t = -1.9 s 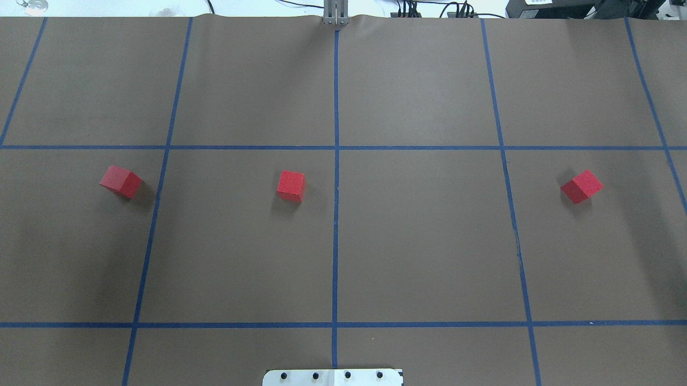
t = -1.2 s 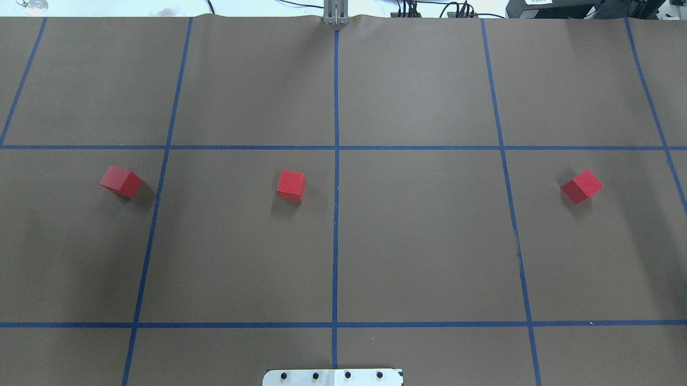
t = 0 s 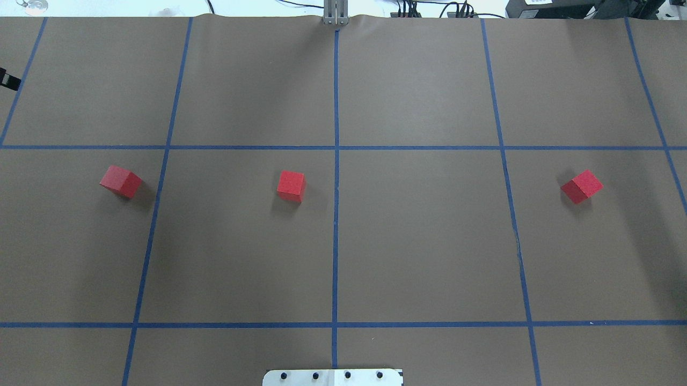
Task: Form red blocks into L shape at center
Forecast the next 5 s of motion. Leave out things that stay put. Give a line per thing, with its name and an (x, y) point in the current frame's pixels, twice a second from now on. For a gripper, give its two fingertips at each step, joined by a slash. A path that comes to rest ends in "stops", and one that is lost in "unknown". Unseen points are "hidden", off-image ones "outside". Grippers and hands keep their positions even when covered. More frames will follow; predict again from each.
red cube: (291, 187) (291, 187) (291, 187) (291, 187) (291, 187) (291, 187) (291, 187) (291, 187) (291, 187) (291, 187) (302, 177)
robot's left gripper: outside/(20, 86) (75, 98)/(115, 96) (167, 126)/(209, 121) (225, 165)/(266, 165) (260, 170)/(300, 174) (262, 172)/(301, 179) (269, 175)/(308, 182) (270, 181)/(308, 188) (275, 185)/(311, 193) (278, 186)/(310, 193) (285, 182)/(307, 186)

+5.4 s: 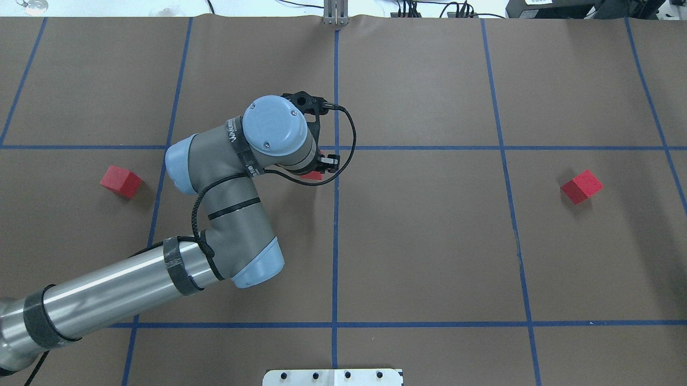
red cube: (311, 167) (328, 154) (330, 156) (331, 160) (334, 167) stops
robot's left gripper: (299, 165)/(321, 168) (320, 153)/(343, 155) (320, 155)/(343, 156) (323, 163)/(345, 164) (324, 168)/(346, 170) (323, 170)/(346, 171) (317, 166)/(355, 169) (316, 147)/(356, 149) (275, 120)/(317, 120) (170, 93)/(212, 98) (101, 95)/(143, 103)
robot's right gripper: outside outside outside outside outside outside outside outside (670, 149)/outside (627, 161)/(661, 147) (603, 178)/(633, 162)

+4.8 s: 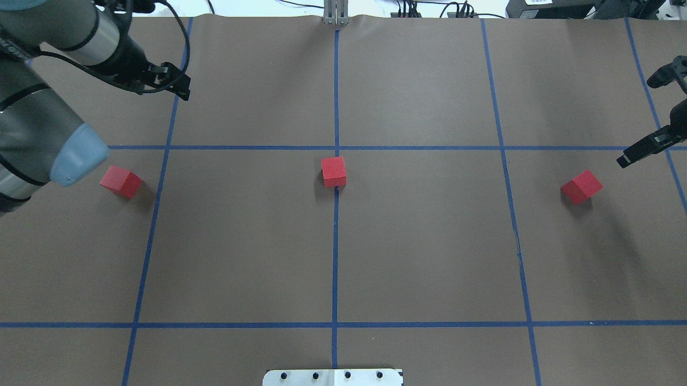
red cube: (581, 187) (581, 187) (581, 187) (581, 187) (581, 188) (577, 180) (550, 169) (475, 181) (399, 193) (344, 202) (339, 202)
robot's left gripper: (123, 91)/(165, 98) (90, 97)/(132, 105) (81, 101)/(123, 108) (81, 102)/(123, 110) (79, 106)/(121, 113) (80, 105)/(121, 113) (74, 110)/(115, 117) (64, 119)/(103, 126) stops
robot's right gripper: (616, 168)/(647, 153) (593, 187)/(621, 170) (584, 197)/(611, 180) (575, 197)/(603, 180) (570, 195)/(596, 179) (573, 191)/(589, 181) (550, 159)/(568, 150) (459, 154)/(482, 149) (374, 190)/(399, 188) (329, 204)/(352, 203) (326, 204)/(349, 203)

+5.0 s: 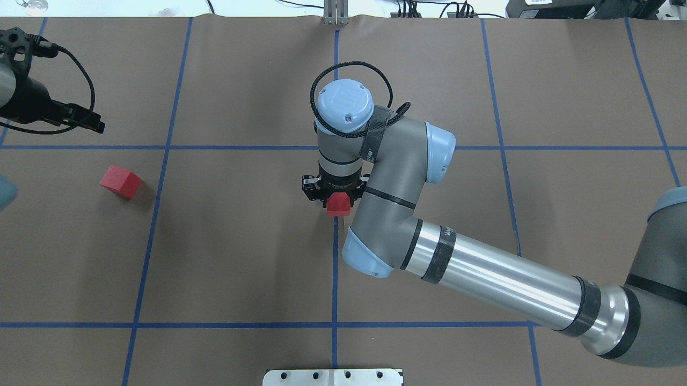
robot's left gripper: (62, 121)/(102, 129) (62, 122)/(102, 129) (61, 122)/(101, 129) (62, 123)/(101, 130) (62, 123)/(101, 130) (61, 123)/(101, 130) (61, 124)/(100, 131) (60, 124)/(99, 131) (60, 125)/(100, 132) (62, 129)/(102, 132) (89, 144)/(126, 150)
robot's right gripper: (327, 204)/(350, 203) (329, 200)/(351, 199) (326, 198)/(349, 197) (324, 197)/(346, 196) (325, 194)/(347, 193) (325, 193)/(347, 192) (324, 192)/(346, 191) (322, 190)/(347, 189) (318, 187)/(349, 186) (319, 169)/(360, 169) (339, 146)/(382, 149)

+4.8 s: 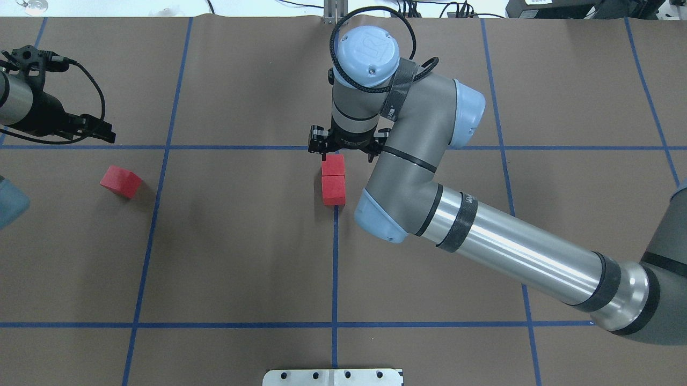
red cube: (121, 181) (121, 181) (121, 181) (121, 181) (121, 181) (121, 181) (121, 181) (122, 182) (129, 177) (151, 161) (186, 148)
robot's left gripper: (73, 135)/(112, 138) (100, 152)/(136, 160) (97, 161)/(133, 170) (99, 169)/(135, 179) (100, 172)/(135, 183) (103, 176)/(138, 186) (106, 175)/(141, 186) (114, 176)/(140, 184) (122, 172)/(143, 178) (145, 155)/(168, 156) (176, 148)/(197, 138)
robot's right gripper: (326, 158)/(368, 159) (357, 138)/(400, 142) (362, 136)/(405, 140) (362, 136)/(405, 140) (363, 136)/(405, 140) (362, 136)/(405, 140) (363, 137)/(406, 141) (367, 139)/(409, 142) (366, 138)/(408, 142) (372, 136)/(415, 139) (413, 127)/(455, 126)

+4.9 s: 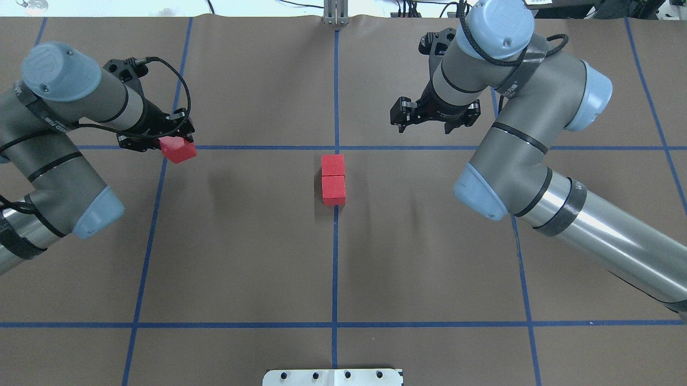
red cube: (177, 147) (223, 153) (261, 160) (290, 153) (293, 160) (297, 166) (301, 172) (304, 175) stops
robot's left gripper: (169, 148)/(191, 139) (211, 156)/(229, 141) (250, 167)/(264, 148) (280, 161)/(289, 141) (288, 164)/(293, 144) (292, 175)/(295, 155) (296, 181)/(299, 160) stops
robot's right gripper: (402, 129)/(444, 129) (462, 121)/(503, 117) (518, 125)/(557, 116) (539, 138)/(577, 127) (550, 148)/(588, 138) (553, 154)/(591, 144) stops

